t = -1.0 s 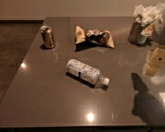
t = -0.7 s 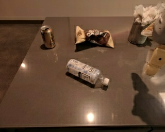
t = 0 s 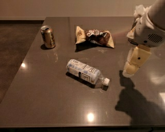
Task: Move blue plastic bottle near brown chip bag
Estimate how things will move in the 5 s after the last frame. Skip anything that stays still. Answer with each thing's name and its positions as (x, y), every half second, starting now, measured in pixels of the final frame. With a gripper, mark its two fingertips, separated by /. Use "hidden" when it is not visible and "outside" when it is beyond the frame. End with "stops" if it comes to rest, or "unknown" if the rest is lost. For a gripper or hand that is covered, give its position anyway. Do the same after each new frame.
clear plastic bottle with blue label: (87, 73) (87, 73) (87, 73) (87, 73) (87, 73) (88, 73) (89, 72) (96, 64) (104, 55) (107, 52) (108, 52)
robot gripper with tan fingers: (126, 76)/(127, 36) (102, 79)/(108, 42) (85, 84)/(93, 47) (77, 87)/(86, 53) (74, 89)/(83, 57) (76, 85)/(84, 61) (82, 77)/(87, 65) (89, 67)/(94, 57) (96, 57)/(102, 48) (100, 55)/(105, 45) (102, 55)/(106, 45)

